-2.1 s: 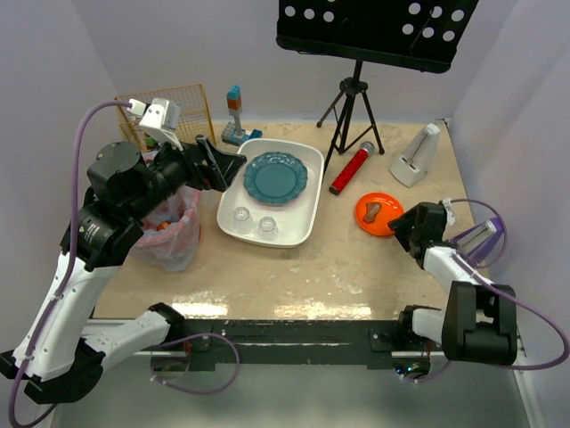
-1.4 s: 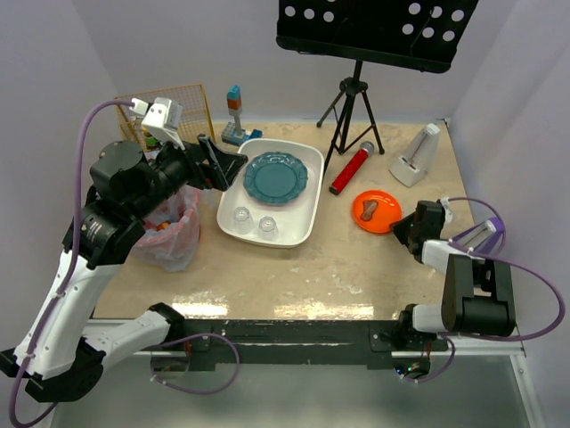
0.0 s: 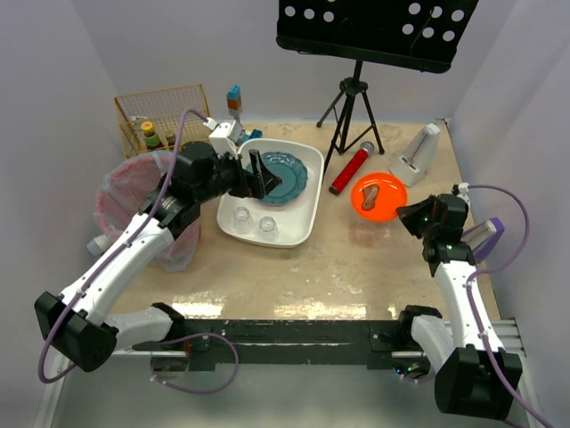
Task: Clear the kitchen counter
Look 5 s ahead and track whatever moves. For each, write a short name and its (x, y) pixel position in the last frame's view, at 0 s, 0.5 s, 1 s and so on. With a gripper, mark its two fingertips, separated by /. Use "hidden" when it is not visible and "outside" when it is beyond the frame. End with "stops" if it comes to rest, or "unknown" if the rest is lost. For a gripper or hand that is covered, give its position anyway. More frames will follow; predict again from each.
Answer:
orange plate: (379, 197) (365, 194) (349, 203) (344, 207) (343, 207) (345, 210) (350, 217) (350, 213) (355, 199) (326, 178) (254, 166)
brown piece of meat: (370, 197) (355, 195) (340, 205) (335, 210) (334, 211) (335, 214) (340, 222) (339, 218) (343, 202) (314, 182) (243, 172)
robot's left gripper: (254, 176)/(280, 180) (273, 184)/(294, 183) (291, 199)/(308, 200) (310, 210)/(317, 210) (317, 209)/(320, 209) (320, 209)/(321, 209) (327, 213)/(328, 213) (314, 206)/(321, 206) (275, 164)/(289, 165) (228, 142)/(248, 142) (203, 142)/(224, 142)
robot's right gripper: (399, 210)/(399, 210) (388, 205)/(389, 205) (374, 209)/(374, 209) (369, 211)/(369, 211) (368, 211)/(368, 211) (364, 209)/(369, 212) (362, 212)/(365, 214) (360, 213)/(361, 214) (366, 204)/(366, 205) (335, 179)/(335, 180) (268, 163)/(269, 164)

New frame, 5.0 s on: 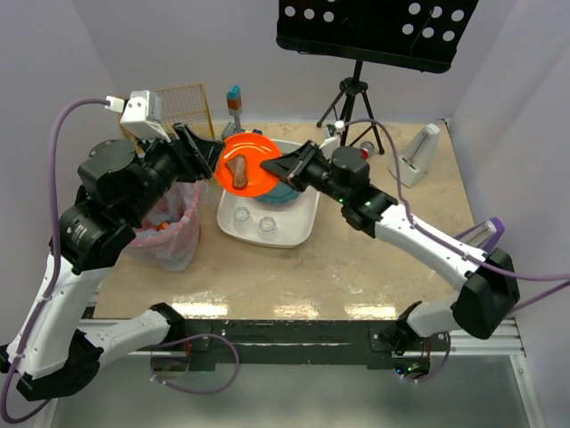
orange plate: (248, 165) (191, 175) (176, 178) (167, 181) (172, 179) (200, 144) (238, 136) (271, 162) (272, 175) stops
brown piece of meat: (237, 171) (182, 184) (170, 190) (160, 201) (156, 220) hidden hidden hidden hidden hidden hidden
robot's left gripper: (202, 142)/(223, 142) (187, 148)/(208, 147) (171, 151)/(193, 149) (153, 152)/(175, 149) (152, 152)/(175, 149) (152, 153)/(178, 150) (157, 155)/(190, 152) (165, 155)/(201, 153) (162, 159)/(198, 157) stops
robot's right gripper: (263, 164)/(264, 166) (205, 173)/(207, 175) (183, 179)/(185, 179) (173, 171)/(175, 171) (174, 174)/(177, 173) (179, 160)/(182, 159) (277, 128)/(279, 128) (282, 164)/(284, 165) (282, 173)/(284, 174) (284, 173)/(285, 174) (283, 175)/(289, 179)

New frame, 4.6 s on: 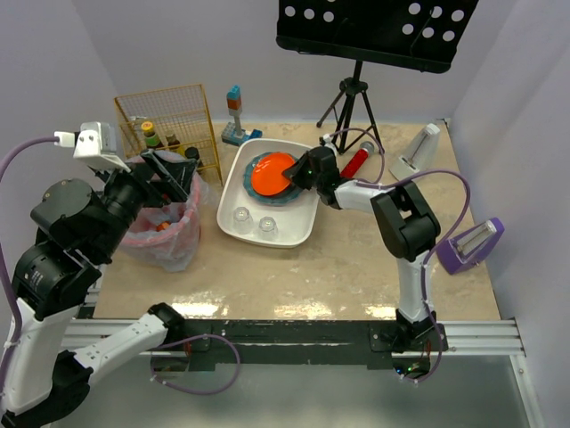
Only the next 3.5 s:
robot's left gripper: (159, 161)/(196, 159) (158, 161)/(194, 159) (161, 160)/(198, 157) (165, 159)/(201, 156) (176, 162)/(212, 160) (189, 175)/(225, 175) (199, 205)/(233, 204) (193, 206)/(225, 205)
robot's right gripper: (284, 173)/(286, 174) (282, 174)/(290, 179) (284, 170)/(298, 177) (294, 163)/(310, 170) (302, 160)/(329, 167) (321, 174)/(350, 176) (342, 202)/(370, 203) (342, 204)/(368, 207)

